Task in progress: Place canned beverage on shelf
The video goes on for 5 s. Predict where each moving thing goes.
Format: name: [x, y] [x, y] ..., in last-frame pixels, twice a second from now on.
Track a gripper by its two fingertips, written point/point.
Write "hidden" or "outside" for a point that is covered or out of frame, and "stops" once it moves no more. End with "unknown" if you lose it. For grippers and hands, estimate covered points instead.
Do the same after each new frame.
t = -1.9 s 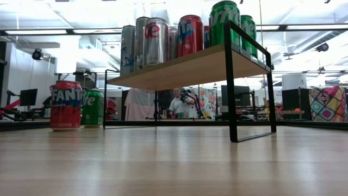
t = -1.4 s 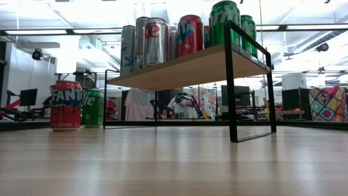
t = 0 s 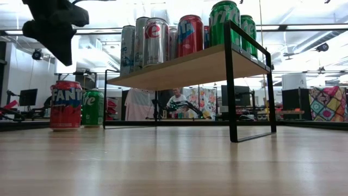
red Fanta can: [66, 106] [66, 106] [66, 106] [66, 106] [65, 106] [67, 106] [80, 84] [116, 20] [152, 2] [174, 6] [180, 14]
robot's left gripper: [69, 66]/[70, 66] [65, 72]/[77, 74] [65, 74]/[79, 79] [64, 80]/[79, 86] [64, 86]/[80, 91] [66, 93]/[80, 98] [81, 74]/[91, 76] outside outside outside outside

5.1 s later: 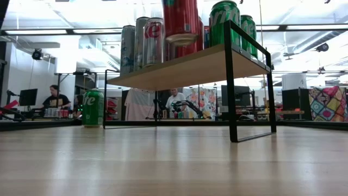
red Fanta can: [181, 16] [184, 20] [184, 25] [186, 26] [187, 26] stops
robot's left gripper: outside outside [191, 9]/[182, 5] [191, 11]/[182, 6] [193, 15]/[185, 10] [193, 17]/[187, 13] [193, 18]/[186, 14] outside outside outside outside

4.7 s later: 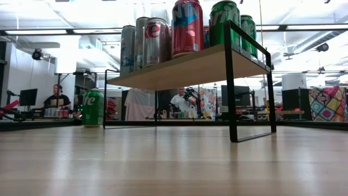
red Fanta can: [188, 28] [188, 28] [188, 28] [185, 29] [183, 30] stops
robot's right gripper: outside outside outside [189, 5]/[189, 5] [188, 3]/[188, 3] outside [172, 6]/[172, 6] [169, 7]/[169, 7] [168, 7]/[168, 7] [185, 2]/[185, 2] outside

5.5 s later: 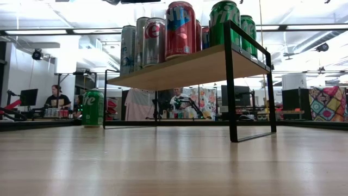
robot's left gripper: outside [169, 7]/[169, 6] [171, 12]/[171, 12] [171, 14]/[172, 14] [164, 13]/[165, 13] [145, 0]/[146, 0] outside outside outside stops
robot's right gripper: outside outside [194, 4]/[194, 4] [192, 5]/[192, 5] [194, 4]/[194, 4] outside [181, 4]/[181, 4] outside [181, 11]/[181, 11] [193, 22]/[193, 22] [194, 24]/[194, 24]

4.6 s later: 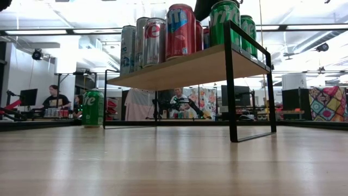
robot's right gripper: [194, 23]/[194, 23] [194, 23]/[194, 23] [194, 23]/[194, 23] outside outside [184, 4]/[184, 4] [184, 6]/[184, 6] outside [212, 19]/[212, 19] [215, 28]/[215, 28] [213, 29]/[213, 29]

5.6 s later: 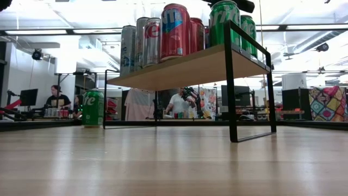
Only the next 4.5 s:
robot's right gripper: [215, 34]/[215, 34] [211, 33]/[211, 33] [209, 31]/[209, 31] [202, 21]/[202, 21] outside outside [167, 2]/[167, 2] [165, 0]/[165, 0] [168, 5]/[168, 5] [168, 6]/[168, 6]

